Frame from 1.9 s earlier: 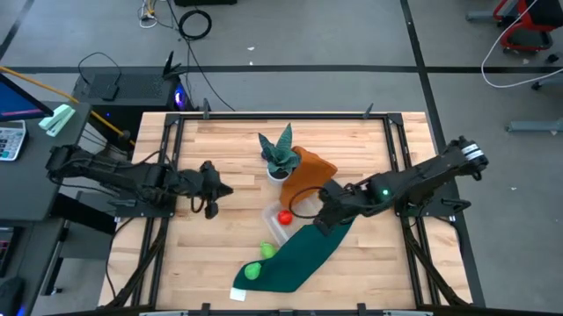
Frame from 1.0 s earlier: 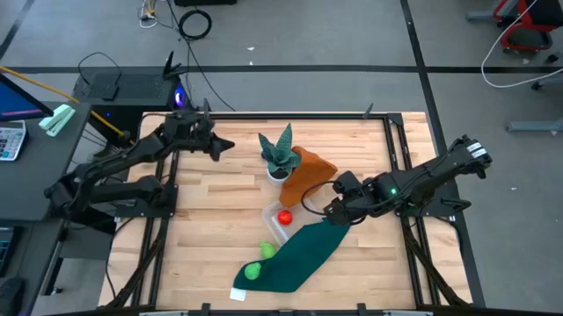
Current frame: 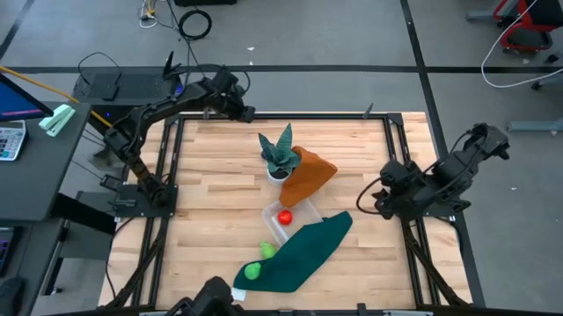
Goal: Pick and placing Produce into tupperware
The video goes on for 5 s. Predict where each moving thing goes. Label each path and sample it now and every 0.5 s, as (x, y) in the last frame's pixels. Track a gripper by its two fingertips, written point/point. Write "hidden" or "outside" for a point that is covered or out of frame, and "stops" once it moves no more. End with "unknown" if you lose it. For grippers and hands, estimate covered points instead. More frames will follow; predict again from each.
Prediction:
robot's left gripper: (249, 119)/(252, 120) (257, 128)/(261, 129) (255, 139)/(266, 140) (258, 140)/(269, 143) (260, 143)/(270, 146) stops
robot's right gripper: (374, 194)/(381, 185) (375, 191)/(382, 182) (374, 190)/(383, 183) (371, 188)/(380, 183) (369, 159)/(380, 154) (372, 139)/(383, 134) (358, 135)/(367, 134) (351, 127)/(357, 129) (348, 131)/(354, 133) stops

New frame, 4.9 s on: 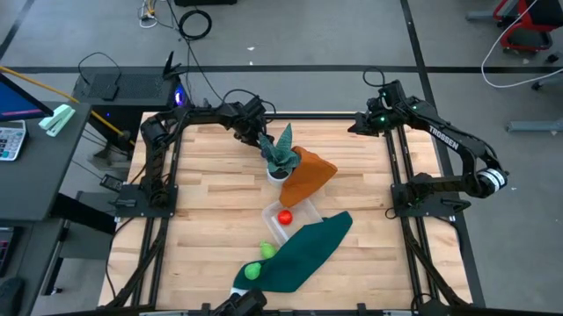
purple toy eggplant: (267, 155) (267, 155) (267, 155) (267, 155) (267, 155) (267, 155) (267, 155) (267, 155) (265, 148) (264, 136) (262, 125)
robot's left gripper: (259, 146)/(270, 150) (259, 146)/(270, 150) (259, 146)/(270, 150) (259, 146)/(270, 150) (260, 146)/(270, 150) (263, 149)/(273, 153) (264, 149)/(273, 153) (265, 149)/(271, 152) (266, 149)/(271, 151) (261, 146)/(265, 148) (259, 129)/(263, 129)

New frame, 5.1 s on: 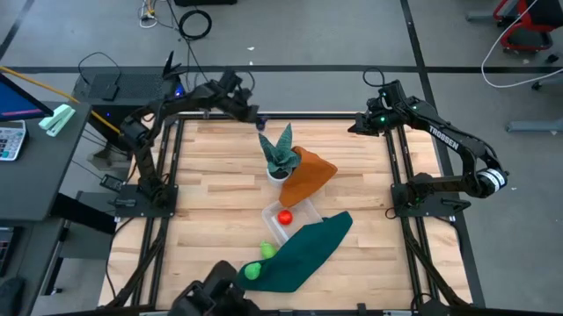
purple toy eggplant: (261, 123) (275, 111) (287, 127) (295, 159) (297, 186) (299, 208) (295, 218) (290, 225) (286, 231) stops
robot's left gripper: (260, 123)/(264, 124) (273, 113)/(275, 113) (285, 124)/(285, 126) (292, 155)/(290, 160) (292, 182)/(291, 188) (295, 203)/(294, 211) (289, 218)/(288, 225) (281, 221)/(280, 228) (280, 222)/(279, 229) (280, 222)/(279, 231) (279, 217)/(278, 225)
robot's right gripper: (348, 131)/(354, 132) (348, 131)/(354, 132) (348, 131)/(354, 133) (347, 133)/(354, 134) (343, 139)/(349, 140) (343, 144)/(349, 143) stops

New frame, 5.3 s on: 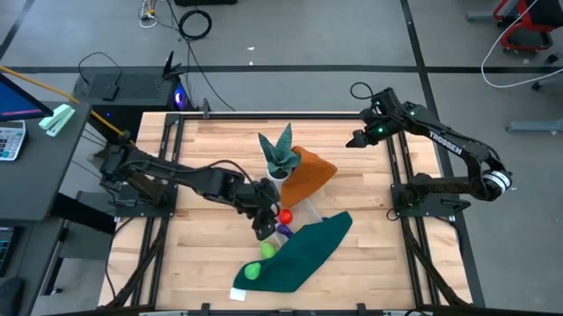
round green toy vegetable: (252, 270) (252, 270) hidden hidden hidden hidden hidden hidden hidden hidden (298, 213)
robot's left gripper: (274, 215)/(277, 222) (249, 239)/(254, 246) (252, 252)/(260, 262) (244, 263)/(255, 278) (249, 265)/(262, 281) (251, 265)/(263, 280) (252, 267)/(261, 278) (249, 266)/(256, 277) (251, 250)/(258, 262) (279, 229)/(286, 239) (299, 210)/(305, 221)
robot's right gripper: (346, 146)/(351, 145) (349, 150)/(354, 148) (346, 164)/(352, 162) (343, 177)/(350, 174) stops

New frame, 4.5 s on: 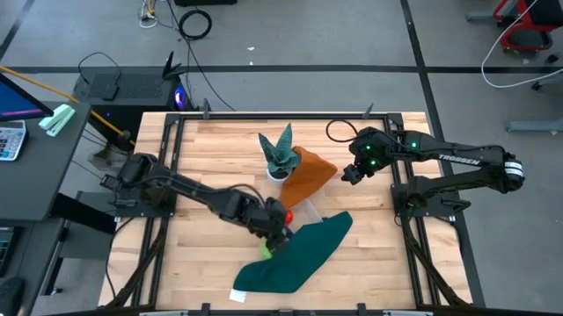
robot's left gripper: (276, 230)/(284, 241) (299, 210)/(305, 221) (303, 206)/(308, 218) (305, 208)/(310, 220) (304, 211)/(309, 223) (303, 210)/(309, 223) (303, 213)/(309, 226) (283, 211)/(288, 224) (251, 229)/(259, 242) (231, 230)/(241, 239) (253, 232)/(256, 246)

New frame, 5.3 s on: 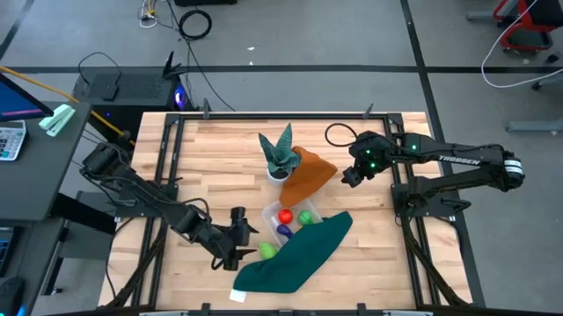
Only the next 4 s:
robot's left gripper: (259, 233)/(257, 250) (264, 242)/(259, 258) (265, 243)/(257, 257) (268, 240)/(259, 254) (270, 242)/(260, 255) (272, 243)/(261, 258) (276, 246)/(266, 260) (276, 248)/(267, 261) (275, 244)/(269, 256)

